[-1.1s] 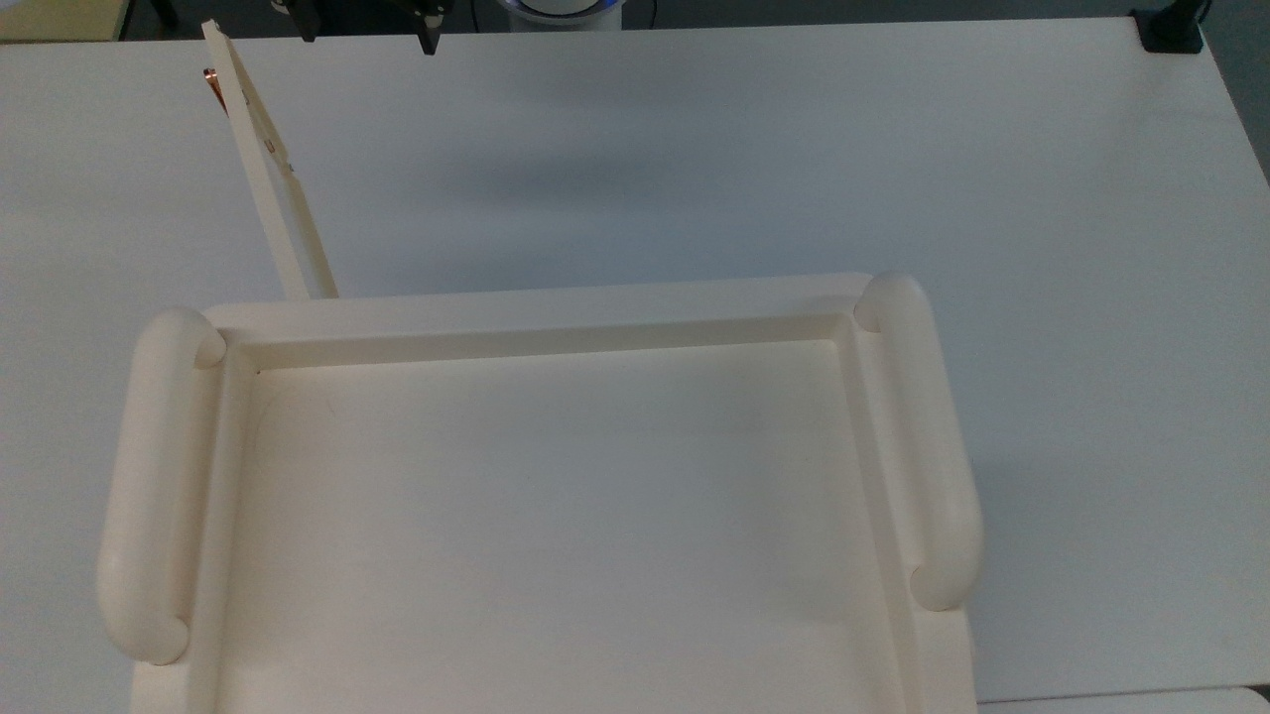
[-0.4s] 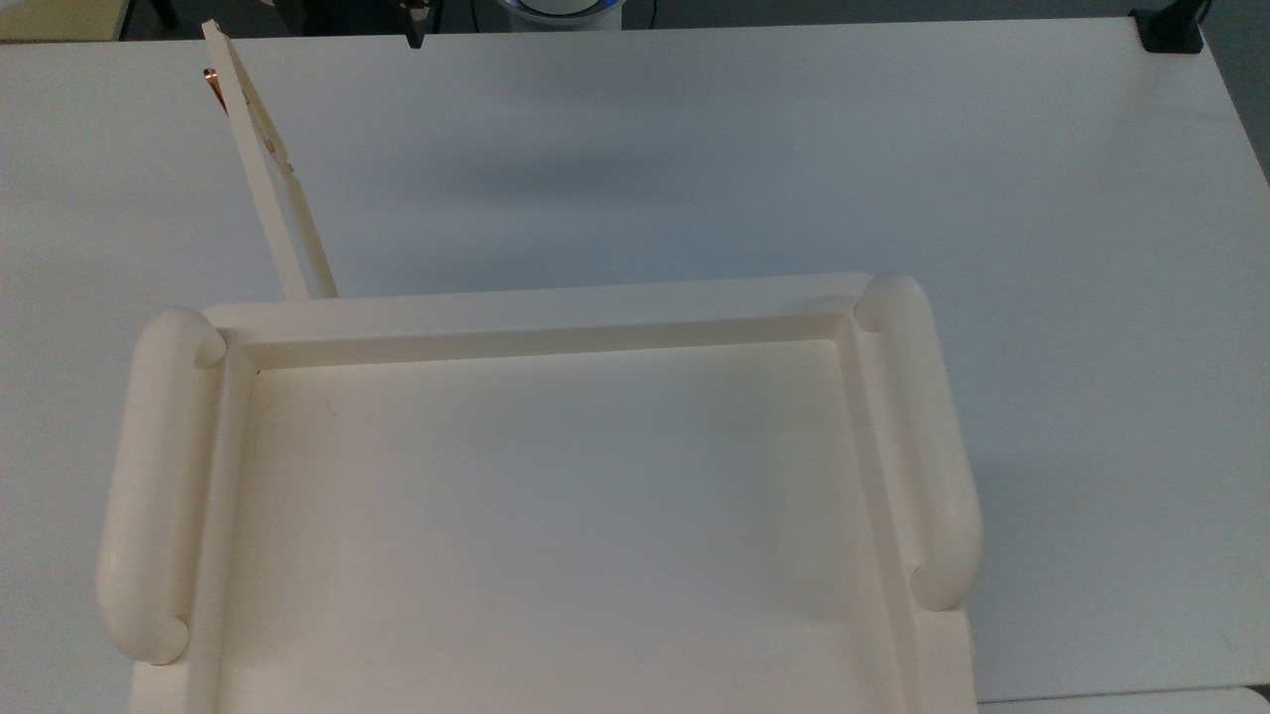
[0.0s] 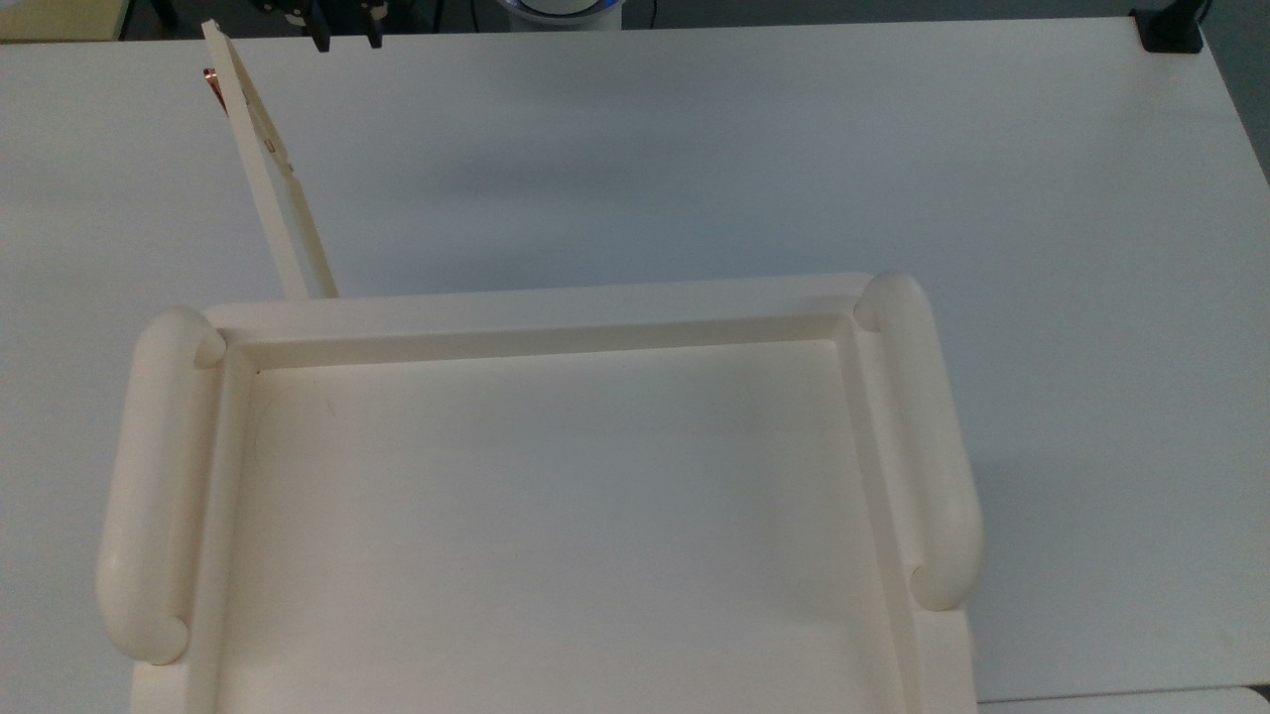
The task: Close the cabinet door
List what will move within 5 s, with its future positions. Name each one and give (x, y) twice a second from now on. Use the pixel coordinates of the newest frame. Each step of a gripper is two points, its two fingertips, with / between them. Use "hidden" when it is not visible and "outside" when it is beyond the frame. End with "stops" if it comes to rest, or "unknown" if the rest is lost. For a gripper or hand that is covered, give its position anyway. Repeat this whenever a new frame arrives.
white cabinet door: (282, 214) (282, 214) (291, 214) (401, 214) (499, 248) (556, 284) hidden hidden hidden hidden hidden
gripper: (331, 48)/(381, 45) (212, 33)/(213, 33) (166, 168)/(170, 167) (359, 191)/(370, 184) (513, 194)/(526, 189) (598, 259)/(603, 257) (650, 356)/(659, 355) (649, 362)/(660, 361) (601, 289)/(614, 286) (478, 104)/(495, 102) (330, 25)/(426, 31)

